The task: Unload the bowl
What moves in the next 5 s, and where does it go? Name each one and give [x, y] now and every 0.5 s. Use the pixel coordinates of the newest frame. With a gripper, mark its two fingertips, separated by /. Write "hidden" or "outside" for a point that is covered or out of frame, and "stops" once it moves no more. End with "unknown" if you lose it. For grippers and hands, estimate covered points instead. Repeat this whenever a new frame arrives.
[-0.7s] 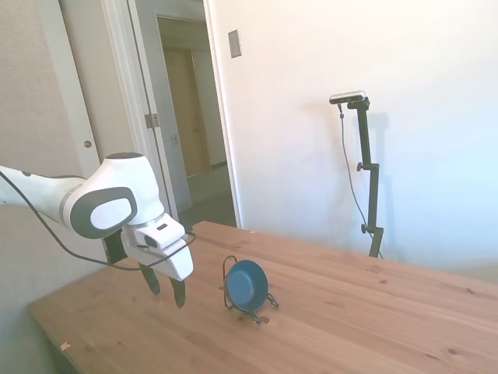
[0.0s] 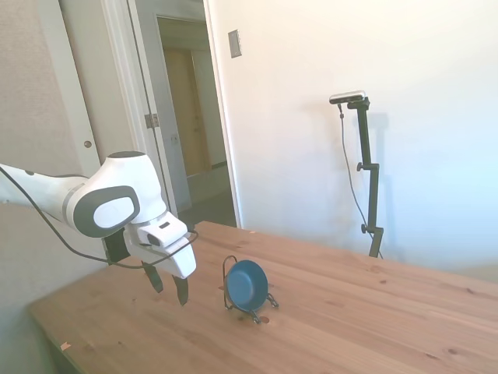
blue bowl: [246, 286] [246, 286] [246, 286] [246, 286] [246, 286] [246, 286] [246, 286] [247, 287] [248, 288] [249, 288] [241, 277]
gripper: [184, 300]/[162, 289] [206, 295]/[183, 283] [230, 282]/[204, 272] [242, 279]/[215, 269] [244, 281]/[216, 271] [245, 281]/[216, 272] [244, 279]/[216, 270] [236, 279]/[217, 273] [229, 280]/[222, 277] [227, 280]/[227, 280] [218, 266]/[218, 266]

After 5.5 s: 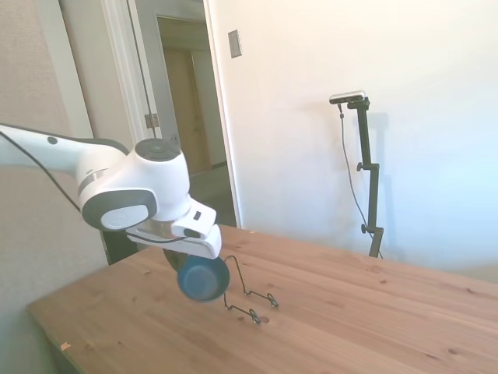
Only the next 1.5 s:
blue bowl: [203, 277] [176, 306] [176, 330] [190, 331]
gripper: [178, 269]/[178, 269] [152, 298]/[152, 298] [155, 320]/[155, 320] [171, 322]/[170, 321]

